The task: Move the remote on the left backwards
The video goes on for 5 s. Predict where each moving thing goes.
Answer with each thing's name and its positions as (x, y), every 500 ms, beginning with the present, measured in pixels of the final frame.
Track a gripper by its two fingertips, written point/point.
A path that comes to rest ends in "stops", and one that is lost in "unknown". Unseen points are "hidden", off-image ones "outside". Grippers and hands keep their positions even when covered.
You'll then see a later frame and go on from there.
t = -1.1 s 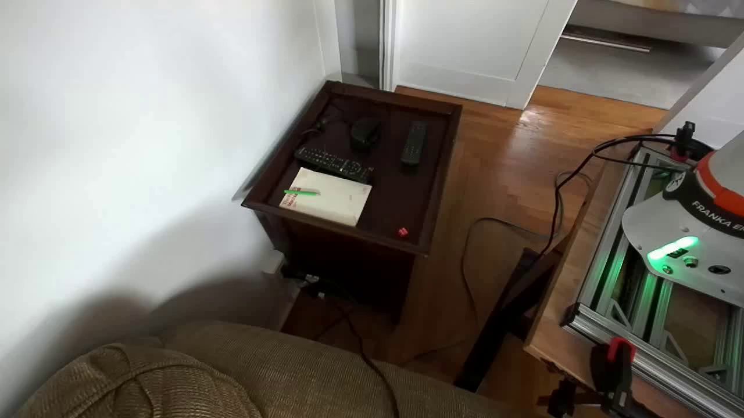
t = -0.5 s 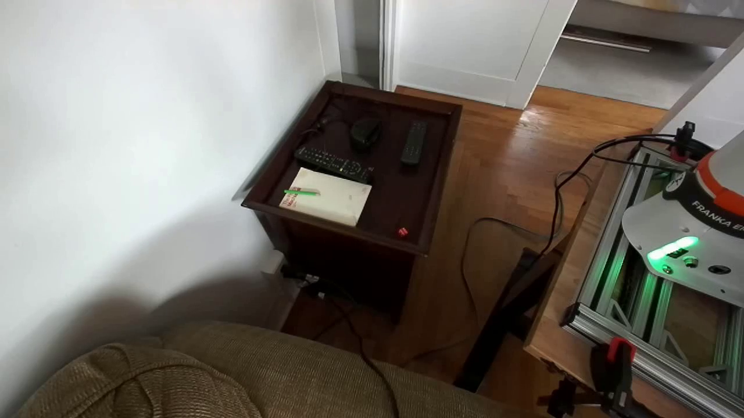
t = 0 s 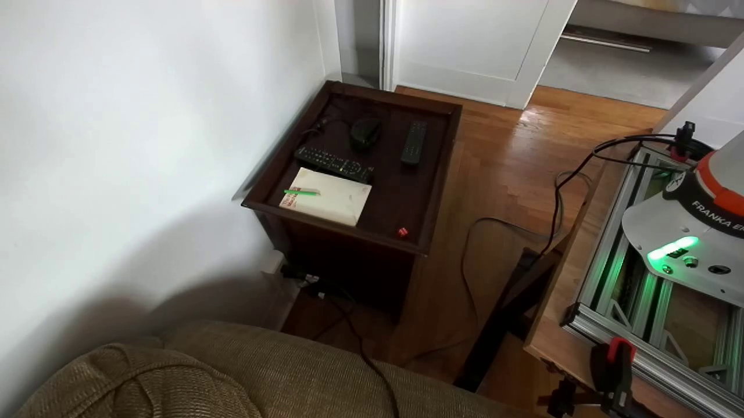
gripper: outside outside (440, 1)/(422, 17) (397, 62)/(371, 85) (384, 97)/(361, 121) (381, 103)/(359, 127) (380, 102)/(358, 126) (359, 119)/(336, 140) (347, 136)/(335, 145) (339, 148)/(338, 148) (333, 148)/(333, 149)

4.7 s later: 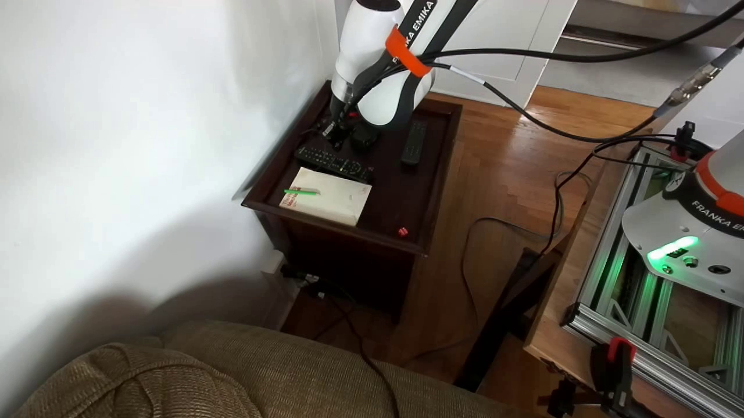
gripper: (336, 149)/(336, 149) (332, 149)/(332, 149) (331, 152)/(330, 152) (330, 152)/(329, 152) (328, 153)/(328, 153) (327, 154)/(327, 154) (325, 155)/(325, 155) (326, 154)/(325, 154) (329, 139)/(329, 139) (347, 126)/(345, 127) (383, 106)/(367, 117)

